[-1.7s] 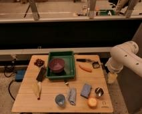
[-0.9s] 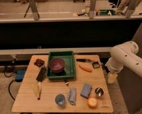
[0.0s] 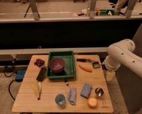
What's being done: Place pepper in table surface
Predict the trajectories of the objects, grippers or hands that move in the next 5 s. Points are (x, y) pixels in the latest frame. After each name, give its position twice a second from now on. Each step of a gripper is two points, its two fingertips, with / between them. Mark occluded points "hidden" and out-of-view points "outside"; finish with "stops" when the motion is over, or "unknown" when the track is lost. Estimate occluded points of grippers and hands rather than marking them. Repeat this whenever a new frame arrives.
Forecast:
robot's right gripper: (108, 80)/(103, 64) (106, 78)/(101, 62) (103, 75)/(98, 60) (101, 71)/(95, 57) (98, 69)/(93, 55) (98, 68)/(92, 54) (98, 67)/(92, 54) (97, 67)/(91, 54) (96, 67)/(90, 54) (96, 67)/(89, 55) (95, 67)/(89, 55)

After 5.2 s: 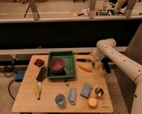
robot's right gripper: (95, 68)/(89, 56) (94, 68)/(88, 57) (94, 69)/(88, 58) (94, 71)/(88, 60) (94, 72)/(88, 61) (93, 73)/(88, 62) (93, 72)/(88, 63) (93, 73)/(87, 63) (93, 73)/(87, 63) (93, 74)/(88, 64) (92, 74)/(87, 64)

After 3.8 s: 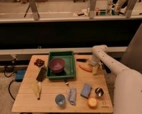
robot's right gripper: (93, 73)/(87, 63) (93, 73)/(87, 63) (93, 74)/(88, 64) (91, 75)/(87, 64) (90, 75)/(86, 64) (89, 72)/(87, 68) (89, 70)/(88, 70) (89, 69)/(89, 69) (90, 71)/(89, 68) (90, 72)/(88, 68) (91, 74)/(88, 68)

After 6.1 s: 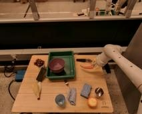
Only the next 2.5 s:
robot's right gripper: (93, 67)/(92, 67) (94, 66)/(94, 66) (96, 67)/(95, 66) (95, 67)/(95, 66) (92, 67)/(92, 66) (91, 67)/(91, 67)

